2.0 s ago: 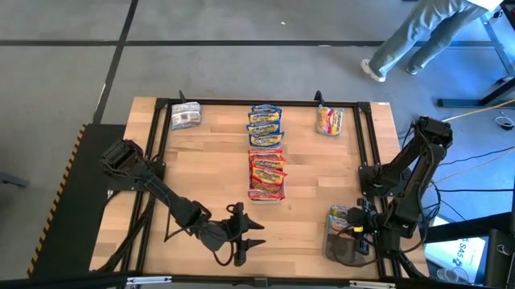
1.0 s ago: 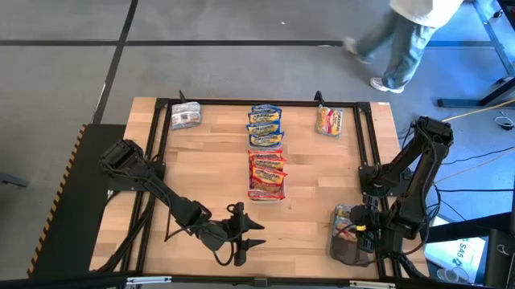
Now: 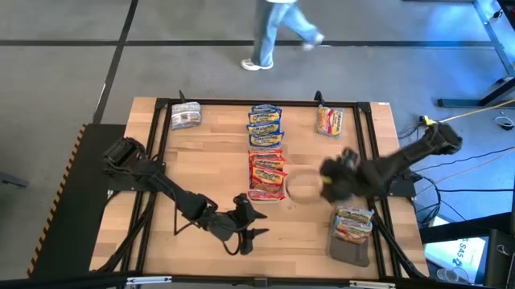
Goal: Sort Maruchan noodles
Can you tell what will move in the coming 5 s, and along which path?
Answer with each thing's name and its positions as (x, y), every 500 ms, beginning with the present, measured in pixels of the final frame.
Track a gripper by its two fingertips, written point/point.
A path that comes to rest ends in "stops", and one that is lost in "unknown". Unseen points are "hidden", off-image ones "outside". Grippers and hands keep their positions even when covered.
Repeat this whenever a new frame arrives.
yellow and pink noodle packet: (329, 121) (329, 121) (329, 121) (330, 120) (323, 143) (311, 167) (309, 192) (298, 226) (298, 232) (282, 242) (279, 243)
robot's left gripper: (268, 218)/(269, 230) (266, 214)/(268, 226) (267, 212)/(269, 223) (267, 213)/(268, 225) (267, 213)/(268, 225) (266, 218)/(267, 230) (261, 231)/(261, 244) (254, 252)/(253, 265) (268, 261)/(268, 272) (267, 260)/(268, 272) (271, 255)/(273, 266)
robot's right gripper: (323, 178)/(329, 168) (325, 123)/(327, 120) (326, 119)/(326, 119) (325, 122)/(325, 122) (318, 144)/(318, 144) (315, 173)/(315, 173) (309, 206)/(309, 206) (294, 246)/(294, 245) (313, 222)/(313, 222) (284, 235)/(284, 235) (290, 238)/(291, 231)

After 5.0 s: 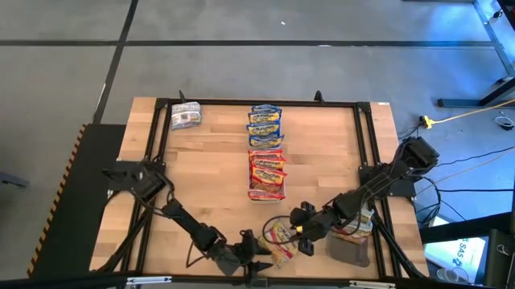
yellow and pink noodle packet: (279, 243) (278, 242) (276, 242) (276, 242) (281, 244) (302, 245) (336, 239) (350, 235) stops
robot's right gripper: (290, 238)/(291, 231) (286, 247)/(289, 232) (277, 253)/(278, 240) (273, 251)/(275, 238) (274, 248)/(274, 242) (296, 252)/(295, 247) (347, 248)/(346, 242) (352, 242)/(351, 236) (346, 243)/(346, 237) (344, 245)/(344, 236) (350, 248)/(350, 233)

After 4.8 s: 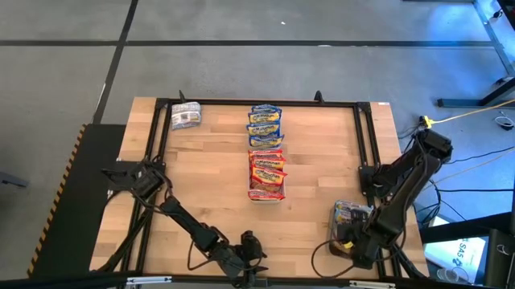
light blue and white noodle packet: (186, 115) (186, 115) (186, 115) (186, 115) (186, 115) (186, 115) (186, 115) (196, 131) (200, 165) hidden (243, 246)
robot's left gripper: (267, 258)/(268, 269) (266, 256)/(266, 267) (260, 249)/(261, 260) (232, 200)/(237, 209) (202, 152)/(208, 160) (190, 120)/(197, 126) (182, 107)/(190, 110) (194, 123)/(201, 129) (202, 155)/(208, 161) (213, 200)/(219, 208) (249, 241)/(250, 251)
robot's right gripper: (352, 252)/(351, 237) (346, 239)/(346, 227) (342, 238)/(342, 226) (295, 239)/(293, 227) (281, 213)/(279, 202) (282, 210)/(281, 199) (283, 208)/(283, 197) (283, 208)/(283, 198) (290, 220)/(289, 209) (298, 235)/(296, 224) (303, 254)/(299, 242)

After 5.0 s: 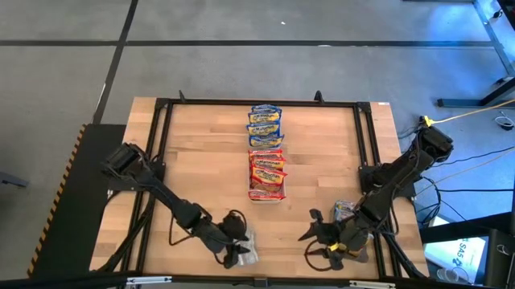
light blue and white noodle packet: (243, 246) (248, 247) (252, 248) (256, 249) (254, 248) (253, 248) (254, 248) (260, 247) (262, 244) stops
robot's left gripper: (249, 241)/(250, 251) (231, 249)/(233, 261) (228, 241)/(230, 251) (244, 240)/(246, 250) (245, 239)/(247, 250) (235, 240)/(236, 251) (234, 238)/(235, 249) (231, 236)/(232, 249) (248, 230)/(251, 244) (256, 238)/(258, 252) (255, 240)/(256, 248)
robot's right gripper: (303, 254)/(299, 242) (290, 259)/(287, 244) (269, 250)/(272, 239) (264, 251)/(269, 242) (262, 252)/(264, 242) (261, 245)/(261, 245) (261, 246)/(261, 245) (268, 241)/(268, 240) (273, 240)/(273, 240) (271, 237)/(271, 236) (276, 245)/(274, 240)

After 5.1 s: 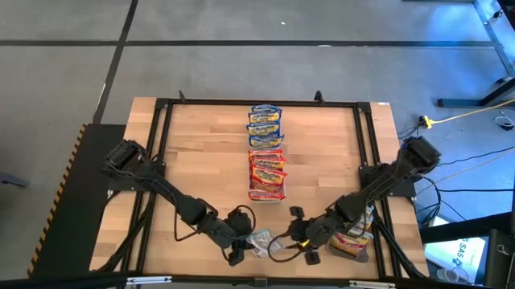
light blue and white noodle packet: (263, 243) (266, 226) (262, 196) (262, 194) (261, 192) (262, 190) (263, 188) stops
robot's left gripper: (254, 240)/(255, 247) (257, 223)/(257, 232) (252, 194)/(255, 200) (252, 194)/(254, 199) (253, 193)/(255, 199) (248, 192)/(250, 197) (250, 190)/(252, 195) (256, 191)/(258, 197) (255, 187)/(257, 192) (259, 188)/(260, 192) (260, 188)/(263, 196)
robot's right gripper: (284, 247)/(282, 239) (294, 252)/(293, 235) (278, 227)/(275, 219) (268, 199)/(266, 199) (265, 191)/(264, 191) (268, 189)/(268, 189) (275, 187)/(275, 187) (273, 187)/(272, 186) (272, 189)/(272, 190) (263, 184)/(265, 186) (261, 183)/(262, 184)

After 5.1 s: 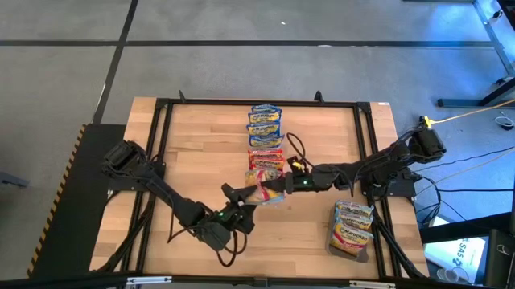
light blue and white noodle packet: (264, 186) (266, 182) (288, 214) (310, 245) (330, 244) (351, 243) (356, 250) (351, 259) (351, 260) (352, 257) (353, 255)
pale blue and yellow noodle packet: (352, 224) (352, 224) (352, 224) (352, 224) (352, 224) (352, 223) (352, 229) (352, 236) (353, 236) (354, 234) (356, 231)
pale blue and yellow noodle packet: (353, 213) (353, 213) (353, 213) (353, 213) (353, 213) (353, 213) (354, 219) (355, 226) (356, 227) (357, 225) (358, 222)
grey plastic bin: (349, 234) (349, 234) (349, 234) (349, 234) (349, 234) (349, 234) (349, 241) (349, 248) (350, 249) (351, 247) (353, 245)
robot's left gripper: (258, 187)/(262, 196) (245, 198)/(250, 206) (245, 235)/(248, 250) (248, 262)/(245, 279) (250, 260)/(247, 276) (252, 256)/(250, 273) stops
robot's right gripper: (261, 183)/(262, 184) (265, 181)/(264, 181) (294, 231)/(290, 227) (310, 245)/(308, 241) (349, 242)/(348, 237) (352, 248)/(350, 243) (350, 254)/(349, 249) (348, 265)/(346, 261) (347, 263)/(345, 258) (347, 259)/(345, 253) (356, 260)/(352, 246)

